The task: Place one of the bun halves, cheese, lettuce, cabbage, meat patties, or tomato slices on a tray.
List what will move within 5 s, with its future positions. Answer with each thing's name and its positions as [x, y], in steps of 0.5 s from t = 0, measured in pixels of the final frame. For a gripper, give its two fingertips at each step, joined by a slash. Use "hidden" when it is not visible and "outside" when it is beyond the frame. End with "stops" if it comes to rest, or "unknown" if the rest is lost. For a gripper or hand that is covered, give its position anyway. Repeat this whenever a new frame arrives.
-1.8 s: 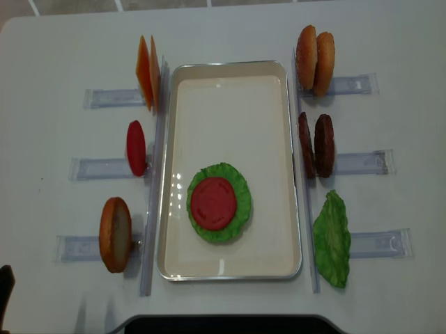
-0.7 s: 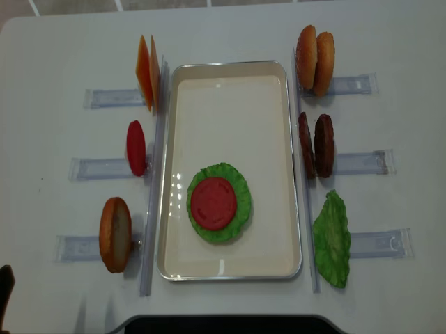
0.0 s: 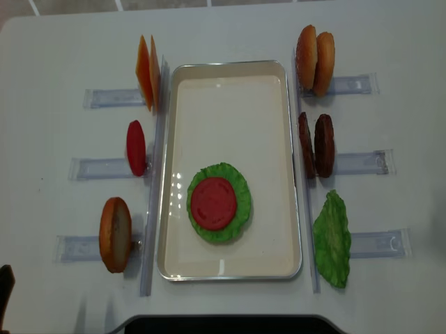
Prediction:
right gripper: outside [438, 145]/[445, 145] [405, 121]/[423, 124] [325, 116]/[341, 115] [306, 124]/[320, 122] [293, 131]/[311, 128] [288, 133]/[314, 129] [286, 132]/[314, 128] [285, 140]/[315, 136] [287, 148]/[316, 144] [294, 149]/[314, 147]

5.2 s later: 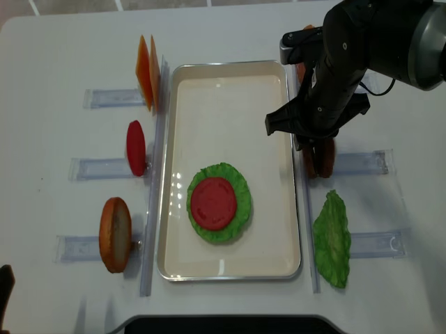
brown meat patty: [309, 145] [308, 140] [311, 168] [312, 195] [268, 193] [225, 191] [194, 187] [202, 183] [207, 189] [209, 195] [210, 196]
right gripper: [300, 148]/[311, 147] [305, 136]/[315, 135] [302, 164]/[312, 165] [298, 191]/[308, 195] [262, 188]/[270, 193] [225, 186]/[232, 191] [199, 182]/[205, 187] [207, 178]/[213, 183] [213, 184]/[218, 189] [214, 190]/[219, 195] [215, 190]/[220, 195]

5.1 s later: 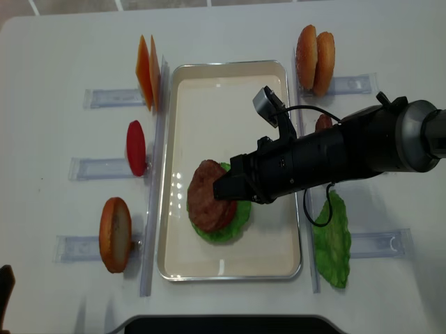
brown meat patty: [210, 196] [213, 197] [216, 199] stops
right gripper: [215, 190]/[220, 195] [210, 188]/[224, 197] [215, 181]/[233, 192] [252, 181]/[273, 192] [317, 184]/[341, 194] [423, 169]/[445, 174] outside outside outside outside outside

